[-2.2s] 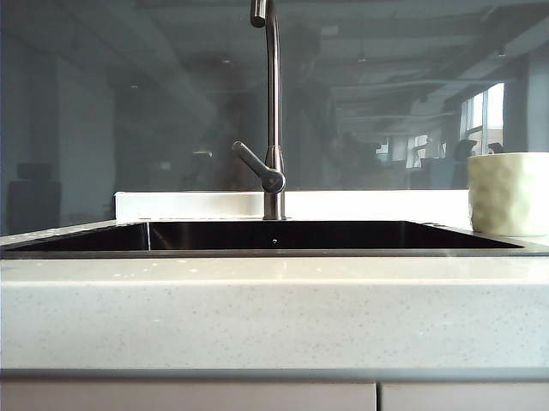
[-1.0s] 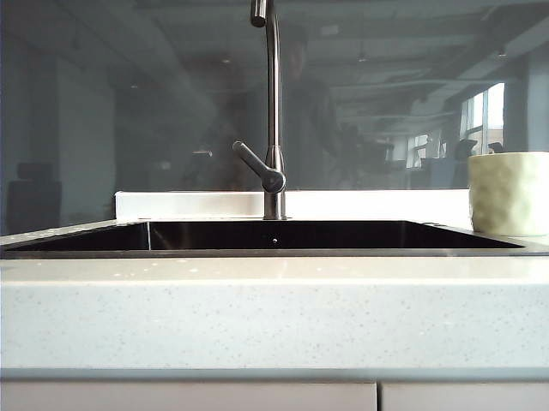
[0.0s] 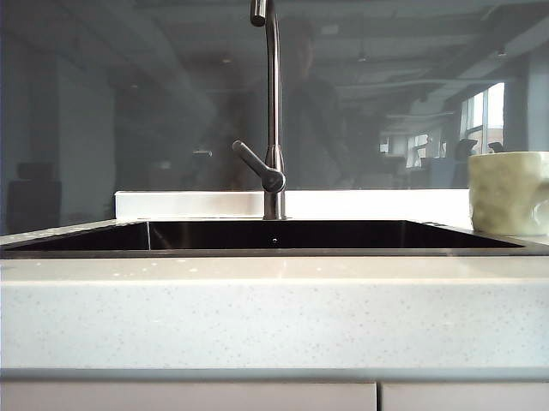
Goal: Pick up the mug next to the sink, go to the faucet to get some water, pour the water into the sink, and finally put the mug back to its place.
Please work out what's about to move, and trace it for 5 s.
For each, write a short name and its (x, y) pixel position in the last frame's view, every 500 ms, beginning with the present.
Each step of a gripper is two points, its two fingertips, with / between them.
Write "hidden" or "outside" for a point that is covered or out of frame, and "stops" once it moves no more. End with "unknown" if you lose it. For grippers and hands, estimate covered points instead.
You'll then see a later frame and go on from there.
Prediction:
pale yellow mug: (511, 193) (511, 193) (511, 193) (512, 193) (514, 193) (503, 137) (453, 66) (354, 47) (297, 53) (251, 59) (257, 55)
robot's left gripper: outside outside outside outside outside outside outside (135, 129)/(152, 119) (217, 166)/(228, 147) (239, 148)/(254, 130) (240, 152)/(255, 135)
robot's right gripper: outside outside outside outside outside outside (511, 64)/(517, 66) (395, 53)/(399, 55) (335, 68)/(339, 70) (293, 66)/(296, 68) (302, 57)/(306, 59)

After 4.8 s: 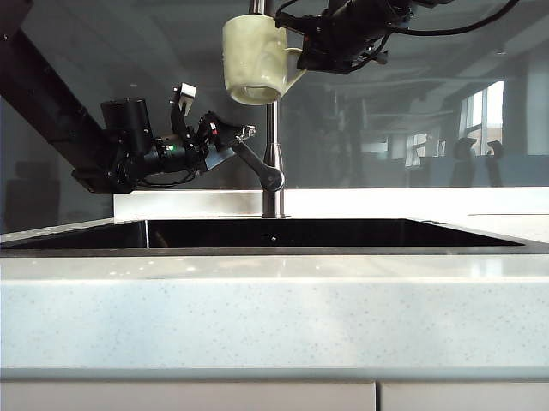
robot's left gripper: (240, 148)/(254, 131) (243, 158)/(256, 140) (249, 151)/(257, 134) (251, 150)/(256, 132) (248, 148)/(251, 129) (249, 149)/(250, 130) (241, 140)/(249, 127) (232, 153)/(243, 140) (231, 152)/(243, 141) (229, 152)/(243, 141) (227, 154)/(244, 146)
robot's right gripper: (300, 64)/(304, 66) (303, 54)/(307, 56) (304, 54)/(308, 56) (304, 53)/(308, 55) (304, 53)/(308, 55) (305, 54)/(309, 55) stops

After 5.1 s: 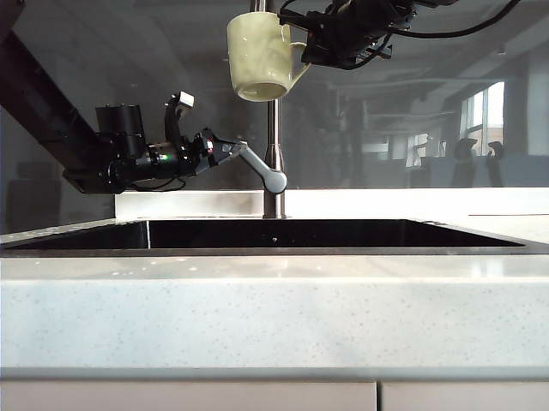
pale yellow mug: (260, 57) (260, 57) (280, 76) (341, 82) (363, 84) (365, 79) (367, 74) (365, 76) (366, 79) (367, 92) (371, 132)
robot's left gripper: (226, 155)/(244, 147) (220, 152)/(240, 145) (221, 138)/(231, 125) (220, 138)/(230, 125) (221, 138)/(231, 125) (221, 138)/(231, 125) (222, 146)/(232, 131) (223, 160)/(233, 142) stops
robot's right gripper: (305, 58)/(309, 59) (305, 58)/(309, 59) (322, 67)/(326, 67) (362, 46)/(365, 43) (354, 38)/(355, 33) (344, 32)/(344, 27) (339, 27)/(339, 22) (338, 27)/(338, 22) (339, 36)/(338, 31) (347, 35)/(347, 30) (380, 100)/(384, 99)

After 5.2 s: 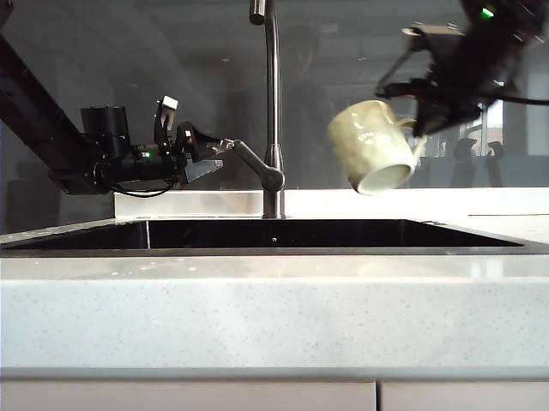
pale yellow mug: (373, 147) (437, 163) (501, 179) (506, 184) (506, 189) (507, 193) stops
robot's right gripper: (407, 131)/(412, 131) (538, 144)/(544, 144) outside outside outside outside outside outside (547, 123)/outside outside outside

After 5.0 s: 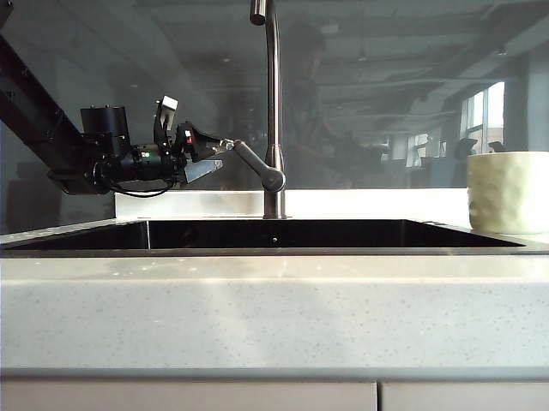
robot's left gripper: (223, 163)/(233, 144) (222, 163)/(233, 144) (222, 163)/(233, 144) (223, 163)/(233, 144) (223, 163)/(234, 144) (222, 165)/(232, 145) (189, 149)/(215, 126) outside outside outside outside

